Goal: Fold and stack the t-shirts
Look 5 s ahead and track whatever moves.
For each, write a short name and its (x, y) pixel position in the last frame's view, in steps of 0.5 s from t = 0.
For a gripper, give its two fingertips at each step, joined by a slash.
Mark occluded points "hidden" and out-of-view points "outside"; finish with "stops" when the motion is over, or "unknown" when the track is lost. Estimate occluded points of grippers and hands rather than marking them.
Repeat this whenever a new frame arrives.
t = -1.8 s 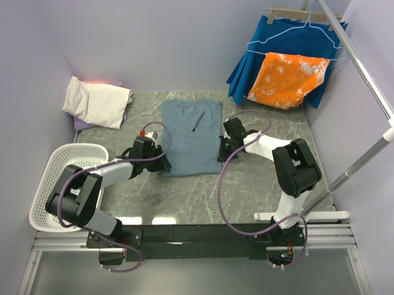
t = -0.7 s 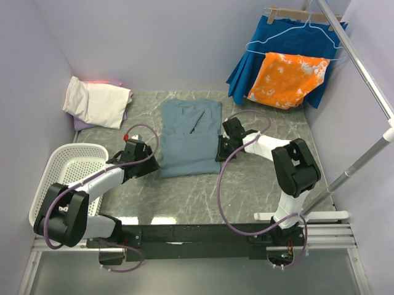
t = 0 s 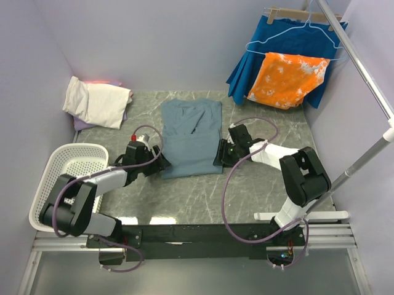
gray-blue t-shirt: (192, 139) (191, 141) (193, 156) (193, 152) (193, 140) (194, 134) (194, 134) (194, 134) (193, 132) (190, 132) (188, 132)
robot's left gripper: (159, 170)/(171, 165) (173, 172)/(173, 172) (168, 189)/(169, 189) (171, 168)/(171, 168) (172, 129)/(172, 129) (159, 120)/(174, 112) (181, 117)/(194, 112) (185, 125)/(197, 120) (170, 122)/(184, 117) (166, 118)/(181, 114) (172, 123)/(186, 118)
robot's right gripper: (213, 164)/(222, 166) (210, 171)/(210, 171) (219, 187)/(219, 187) (215, 173)/(215, 173) (215, 135)/(215, 135) (218, 110)/(228, 113) (206, 114)/(214, 115) (200, 119)/(208, 120) (213, 117)/(222, 120) (206, 111)/(216, 112) (207, 133)/(215, 134)

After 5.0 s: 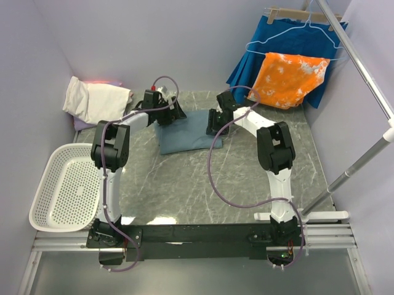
robot's left gripper: (171, 122)/(185, 117) (162, 122)/(176, 116) (162, 117)/(176, 111) (163, 117)/(177, 111) (160, 122)/(174, 116) (155, 120)/(165, 117) (162, 120)/(162, 120) (161, 120)/(161, 120) (151, 122)/(165, 117) (149, 129)/(166, 123) (153, 135)/(169, 130)
robot's right gripper: (207, 134)/(216, 135) (218, 142)/(227, 143) (211, 113)/(219, 115) (212, 122)/(217, 123) (210, 122)/(215, 123) (209, 124)/(214, 124) (211, 124)/(212, 124) (217, 127)/(217, 127) (220, 128)/(228, 129) (220, 124)/(229, 125) (216, 127)/(224, 129)

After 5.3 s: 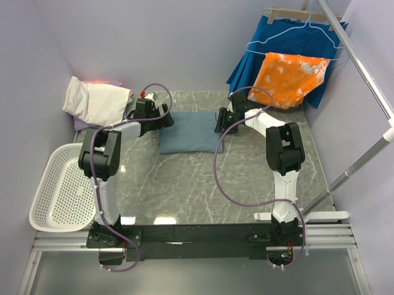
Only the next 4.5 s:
gray-blue t-shirt: (191, 132) (193, 132) (200, 133) (200, 134) (201, 134) (206, 134) (204, 130) (174, 120) (136, 108) (103, 97)
robot's left gripper: (158, 126)/(174, 122) (170, 128)/(180, 126) (179, 130)/(181, 129) (162, 133)/(175, 127) (175, 132)/(187, 128) (192, 135)/(195, 134) (194, 130)/(194, 130) (125, 68)/(125, 68) (76, 103)/(91, 92) (83, 87)/(101, 77)
robot's right gripper: (215, 131)/(223, 133) (215, 131)/(223, 133) (216, 131)/(224, 133) (223, 130)/(231, 132) (224, 130)/(233, 132) (220, 132)/(229, 135) (220, 132)/(228, 134) (218, 132)/(226, 135) (218, 132)/(226, 134) (220, 135)/(229, 137)

